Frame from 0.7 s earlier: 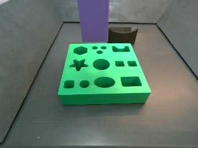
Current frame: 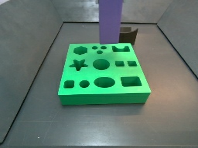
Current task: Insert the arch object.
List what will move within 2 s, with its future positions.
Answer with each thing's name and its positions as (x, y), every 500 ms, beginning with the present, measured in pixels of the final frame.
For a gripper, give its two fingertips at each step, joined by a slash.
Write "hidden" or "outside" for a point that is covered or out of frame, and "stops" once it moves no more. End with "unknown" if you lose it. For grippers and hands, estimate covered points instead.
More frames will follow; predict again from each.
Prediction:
purple arch block: (110, 17) (119, 22) (123, 28) (124, 35) (127, 40)
robot gripper: (97, 4)/(124, 2) (107, 12)/(132, 11) (112, 20)/(135, 19) (113, 27)/(136, 26) (116, 34)/(138, 33)

